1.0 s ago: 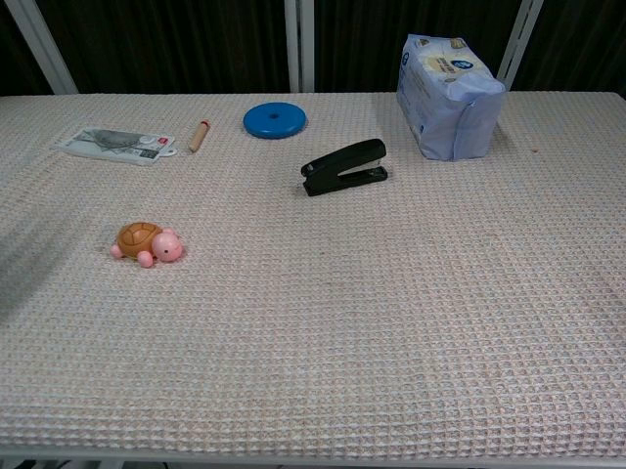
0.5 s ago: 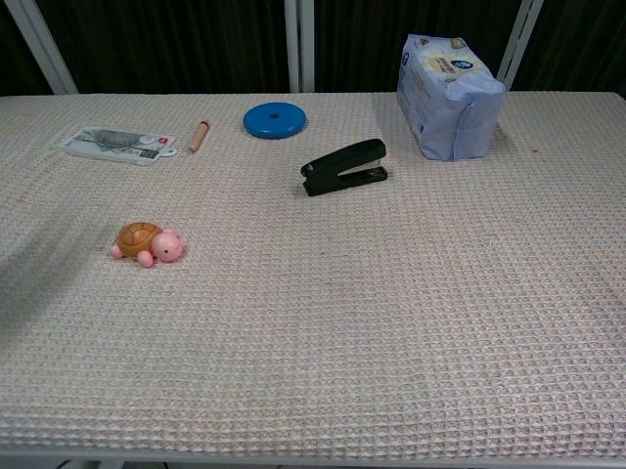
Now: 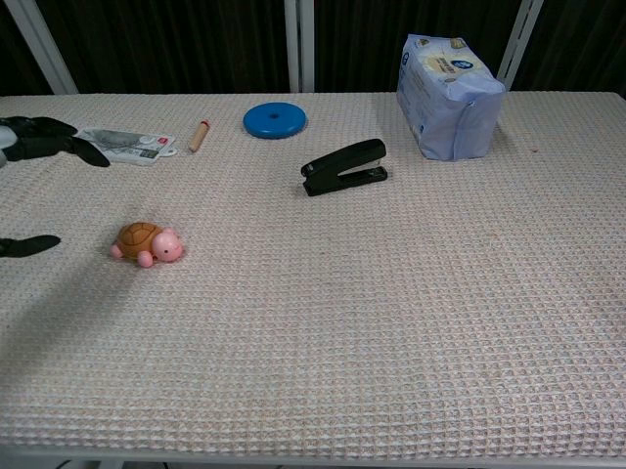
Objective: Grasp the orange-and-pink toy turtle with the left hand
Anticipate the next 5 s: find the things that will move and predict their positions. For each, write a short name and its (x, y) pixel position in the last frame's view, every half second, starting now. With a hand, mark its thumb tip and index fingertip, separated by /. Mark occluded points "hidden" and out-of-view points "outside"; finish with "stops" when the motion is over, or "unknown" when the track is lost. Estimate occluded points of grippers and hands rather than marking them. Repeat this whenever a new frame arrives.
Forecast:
orange-and-pink toy turtle: (147, 243) (147, 243) (146, 244) (140, 249) (138, 249) (134, 248) (128, 236) (131, 231) (127, 235) (125, 237) (112, 242)
left robot hand: (60, 239)/(109, 164) (118, 263)/(155, 213) (127, 259)/(150, 222) (132, 257)/(138, 235) (128, 260)/(137, 233) (120, 266)/(132, 224) (129, 255)/(100, 235) (123, 248)/(111, 223) (112, 258)/(135, 202) (129, 260)/(137, 218) (134, 253)/(109, 233)

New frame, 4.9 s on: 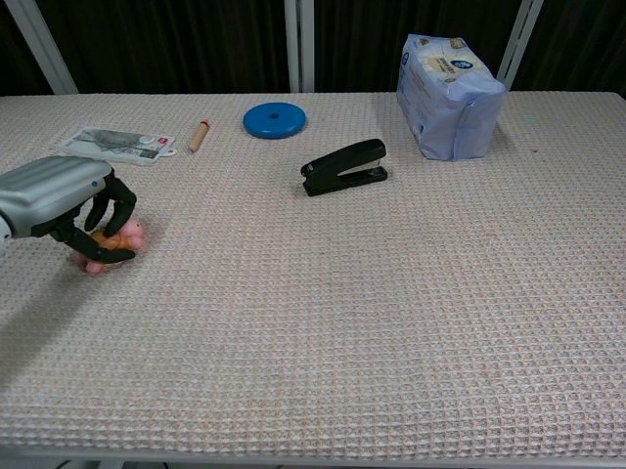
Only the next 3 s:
orange-and-pink toy turtle: (111, 243) (116, 235) (124, 234) (124, 234) (122, 233) (113, 234) (113, 234)
left robot hand: (134, 254)/(108, 234) (132, 248)/(115, 228) (111, 248)/(136, 193) (114, 247)/(132, 202) (116, 249)/(126, 214) (119, 247)/(111, 223) (119, 248)/(111, 224)

